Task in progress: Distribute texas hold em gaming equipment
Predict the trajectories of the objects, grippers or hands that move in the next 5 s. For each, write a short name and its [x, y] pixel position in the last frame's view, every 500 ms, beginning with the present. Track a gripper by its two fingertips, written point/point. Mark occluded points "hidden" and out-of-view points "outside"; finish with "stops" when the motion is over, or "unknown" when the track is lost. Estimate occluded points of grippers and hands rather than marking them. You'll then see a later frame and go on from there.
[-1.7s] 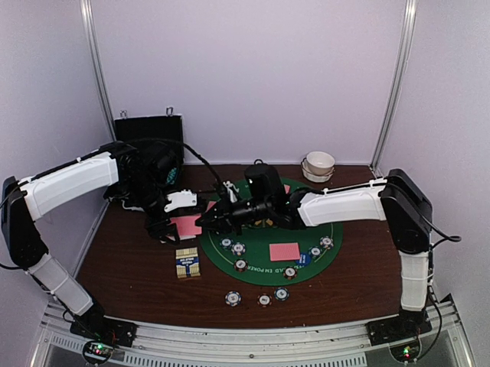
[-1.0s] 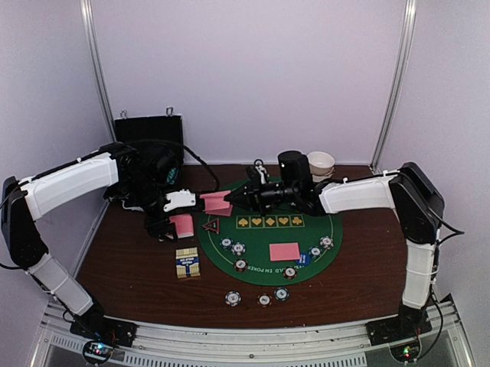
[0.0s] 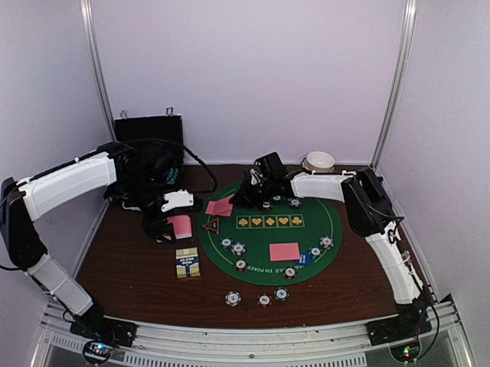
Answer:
robot's right gripper: [232, 202]/[232, 202] [228, 200]/[234, 205] [226, 198]/[247, 208] [211, 237]/[239, 241] [214, 229]/[238, 243] [193, 224]/[212, 237] [185, 221]/[201, 234] [178, 223]/[194, 236] [190, 221]/[203, 235] [181, 215]/[192, 229] [170, 222]/[181, 235]

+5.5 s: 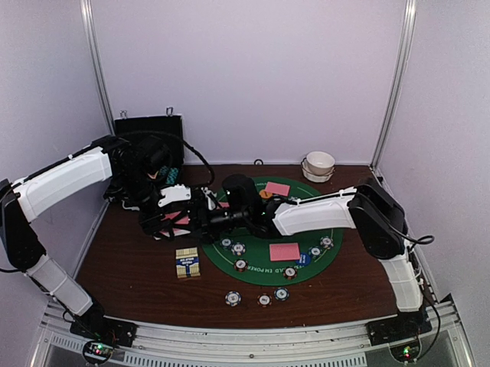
red-backed playing card: [176, 222] [178, 221] [180, 221] [181, 223] [180, 222] [183, 222] [200, 213] [234, 188] [268, 163] [281, 173] [283, 184]
robot's right gripper: [172, 224]/[183, 234] [177, 222]/[187, 233] [183, 218]/[192, 230] [186, 217]/[192, 225] [190, 218]/[192, 221] [192, 220]/[192, 220] [202, 220]/[202, 220] [224, 198]/[224, 198] [275, 165]/[275, 165] [289, 181]/[289, 181] [290, 180]/[294, 184]

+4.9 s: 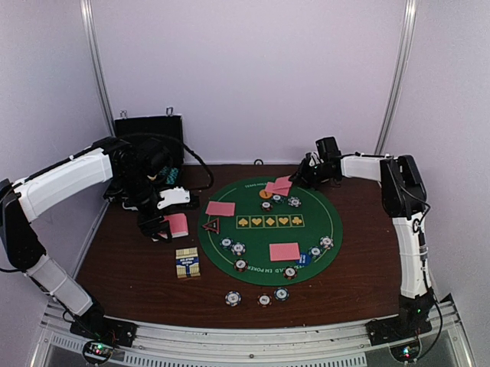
red-backed playing card: [174, 223] [174, 223] [175, 224] [176, 222] [177, 221] [177, 221] [177, 221] [177, 221] [179, 221] [182, 220] [184, 220]
robot's right gripper: [290, 179]/[293, 182] [281, 166]/[297, 176] [239, 202]/[253, 216] [199, 213]/[212, 227] [190, 218]/[201, 234] [182, 216]/[190, 233] [172, 220]/[181, 235] [171, 223]/[180, 235] [180, 220]/[188, 230] [184, 219]/[192, 229] [190, 222]/[193, 225]

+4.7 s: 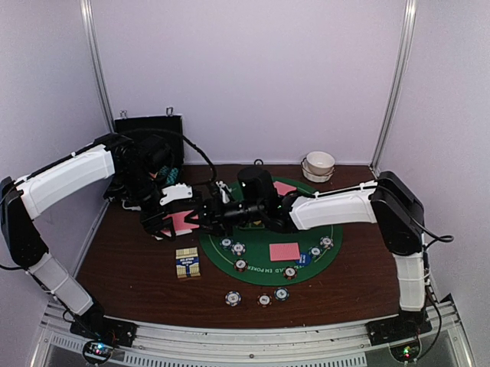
red-backed playing card: [183, 220] [184, 220] [192, 219] [235, 227] [283, 238] [284, 252] stops
robot's right gripper: [187, 220]/[192, 226] [192, 221]/[192, 222] [203, 220]/[203, 220] [244, 221]/[244, 221] [290, 237]/[290, 237] [293, 249]/[301, 254] [272, 224]/[285, 233] [208, 215]/[221, 230] [183, 218]/[194, 234] [175, 222]/[187, 238] [171, 216]/[181, 232]

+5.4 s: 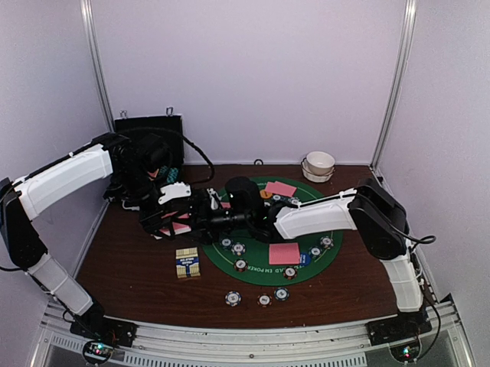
red-backed playing card: [176, 220] [180, 220] [182, 220] [185, 220] [202, 213] [233, 202] [252, 196] [258, 197] hidden hidden [244, 230]
robot's right gripper: [173, 219]/[182, 233] [183, 218]/[191, 229] [188, 218]/[192, 224] [193, 220]/[193, 221] [213, 212]/[213, 212] [242, 200]/[242, 200] [262, 182]/[262, 182] [254, 202]/[254, 202] [249, 218]/[249, 218] [247, 233]/[250, 220] [249, 238]/[252, 219]

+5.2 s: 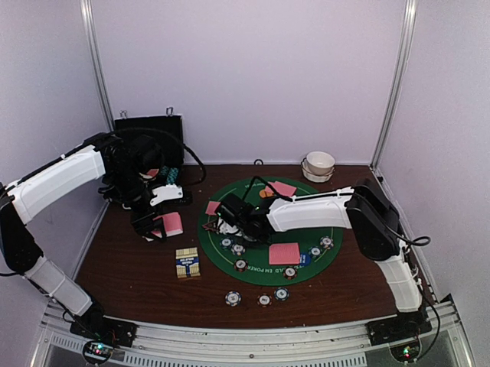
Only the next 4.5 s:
robot's right gripper: [251, 236]/[255, 218] [254, 235]/[259, 217] [256, 233]/[262, 215] [260, 242]/[268, 223] [258, 240]/[266, 223] [257, 234]/[266, 218] [257, 198]/[284, 182] [227, 198]/[253, 199] [205, 207]/[226, 222] [186, 217]/[204, 234]

